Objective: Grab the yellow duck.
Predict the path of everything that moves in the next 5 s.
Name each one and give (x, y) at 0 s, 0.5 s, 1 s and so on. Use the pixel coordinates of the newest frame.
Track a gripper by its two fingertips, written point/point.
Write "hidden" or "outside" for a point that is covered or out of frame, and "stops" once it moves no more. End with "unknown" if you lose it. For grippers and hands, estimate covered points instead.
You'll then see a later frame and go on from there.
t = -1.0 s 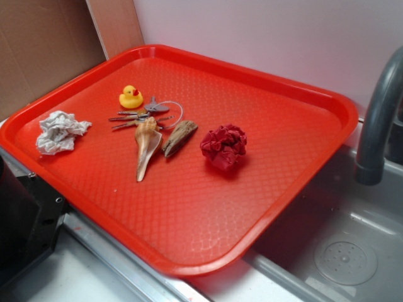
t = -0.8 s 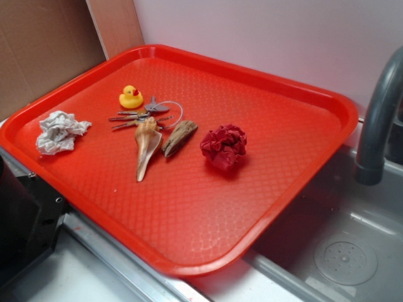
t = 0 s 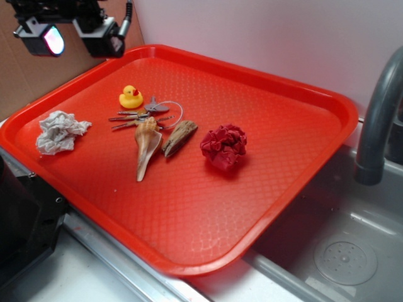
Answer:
yellow rubber duck: (131, 98) (131, 98) (131, 98) (132, 97) (137, 98) (126, 105) (124, 107) (125, 106) (127, 103) (125, 75) (125, 30)
keys on wire ring: (147, 115) (147, 115) (147, 115) (147, 115) (147, 116) (146, 116) (145, 116) (145, 116) (142, 116) (138, 116) (136, 118)
robot's right gripper: (56, 51)/(104, 52) (63, 54)/(112, 51) (101, 73)/(145, 74) (122, 88)/(163, 91) (131, 93)/(157, 94) (118, 63)/(130, 62) (95, 56)/(119, 53) (97, 90)/(142, 81) (111, 115)/(148, 109) (108, 92)/(138, 87) (120, 38)/(151, 39)

